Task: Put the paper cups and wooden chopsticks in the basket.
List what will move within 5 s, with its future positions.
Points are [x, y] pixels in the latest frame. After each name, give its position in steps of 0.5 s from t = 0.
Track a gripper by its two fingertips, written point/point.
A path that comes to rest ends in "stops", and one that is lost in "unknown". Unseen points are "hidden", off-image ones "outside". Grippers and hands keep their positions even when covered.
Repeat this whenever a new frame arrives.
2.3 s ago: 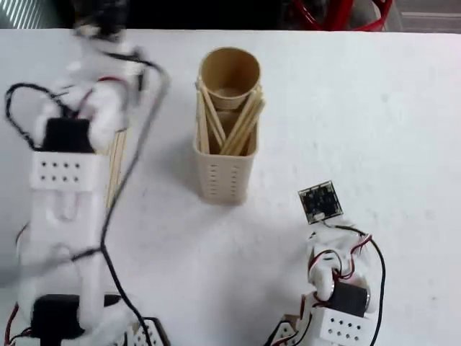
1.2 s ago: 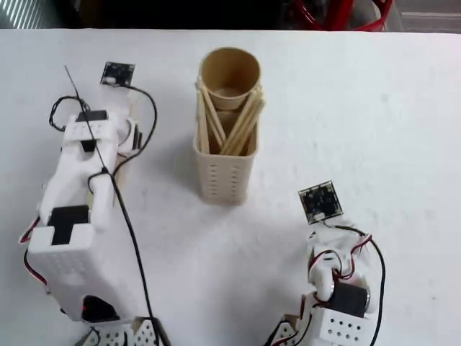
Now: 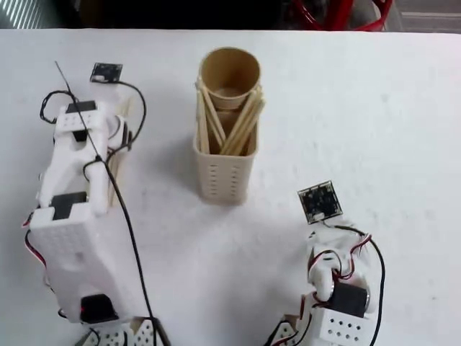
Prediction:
wooden chopstick: [120, 152] [120, 152] [120, 152] [120, 152] [120, 152] [121, 141] [157, 90] [201, 62] [241, 54] [244, 89] [239, 135]
left gripper: [107, 146]/[121, 149] [109, 146]/[122, 149] [113, 146]/[123, 148] [116, 145]/[123, 147] [119, 144]/[123, 146] [120, 131]/[125, 133] [161, 72]/[166, 74] [211, 34]/[217, 37] [257, 17]/[265, 19] [264, 16]/[278, 22] [260, 19]/[282, 29]

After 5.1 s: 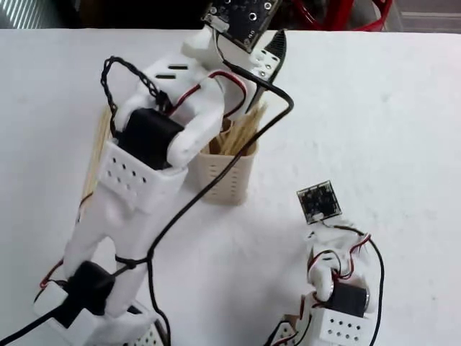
left gripper: [259, 20]/[282, 30] [198, 73]/[218, 80] [136, 126]/[153, 130] [100, 158]/[114, 160] [102, 159]/[113, 161] [103, 160]/[113, 162] [108, 160]/[114, 162] [112, 161]/[116, 162] [113, 161]/[118, 163] stops

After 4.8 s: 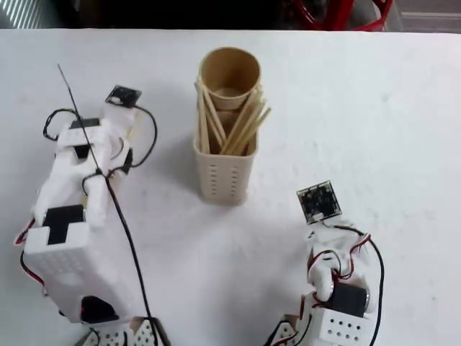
wooden chopstick: [114, 165] [113, 156] [134, 89] [218, 59] [269, 63] [281, 65] [275, 60] [247, 55] [234, 59] [236, 68] [240, 68]
left gripper: [114, 161]/[118, 163] [113, 152]/[117, 154] [135, 81]/[140, 83] [217, 53]/[223, 57] [269, 60]/[274, 64] [280, 62]/[285, 66] [273, 57]/[279, 62] [245, 52]/[251, 56] [230, 61]/[237, 64] [229, 75]/[236, 78] [232, 76]/[239, 79]

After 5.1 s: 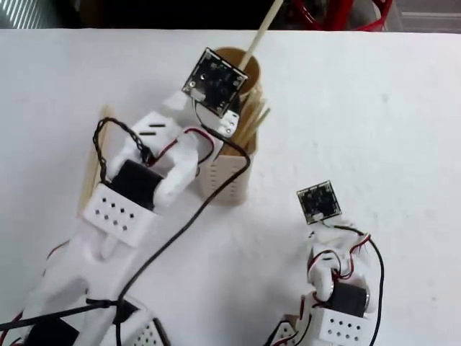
wooden chopstick: [241, 68] [272, 68] hidden [235, 136] stops
left gripper: [233, 76]/[239, 79] [254, 84]/[260, 88] [249, 84]/[264, 96] [191, 64]/[204, 71] [130, 79]/[143, 82] [91, 127]/[109, 128] [87, 135]/[104, 137] [89, 141]/[106, 144] [93, 155]/[109, 160] [86, 154]/[101, 158] [79, 153]/[94, 157]

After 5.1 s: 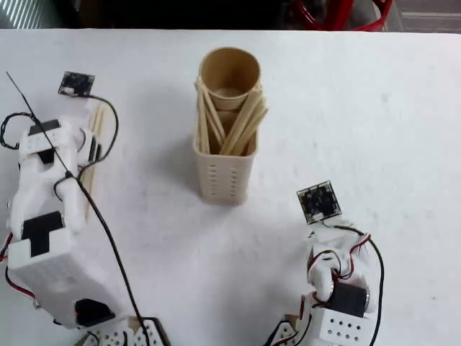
wooden chopstick: [94, 164] [95, 164] [100, 166] [124, 169] [149, 166] [148, 163] stops
wooden chopstick: [87, 160] [88, 160] [94, 163] [120, 166] [145, 164] [144, 161] stops
left gripper: [77, 153]/[92, 156] [78, 158]/[97, 165] [84, 165]/[103, 175] [110, 170]/[125, 180] [139, 168]/[153, 174] [141, 161]/[155, 164] [141, 153]/[155, 158] [140, 155]/[154, 160] [139, 158]/[154, 162] [138, 160]/[154, 165] [137, 162]/[154, 167]

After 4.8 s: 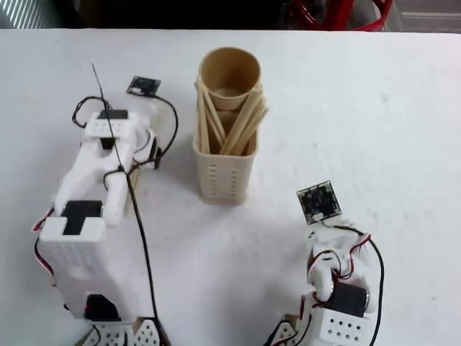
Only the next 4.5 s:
wooden chopstick: [145, 162] [145, 162] [145, 162] [146, 162] [147, 163] [131, 153] [158, 116] [196, 72] [224, 73] [234, 127]
wooden chopstick: [141, 161] [142, 161] [142, 161] [143, 161] [143, 161] [127, 152] [155, 115] [195, 71] [221, 71] [230, 124]
left gripper: [137, 161]/[153, 167] [138, 163]/[155, 169] [138, 165]/[157, 171] [138, 166]/[157, 172] [140, 164]/[152, 169] [127, 147]/[135, 150] [156, 99]/[166, 102] [196, 42]/[209, 46] [224, 39]/[238, 45] [226, 48]/[245, 56]

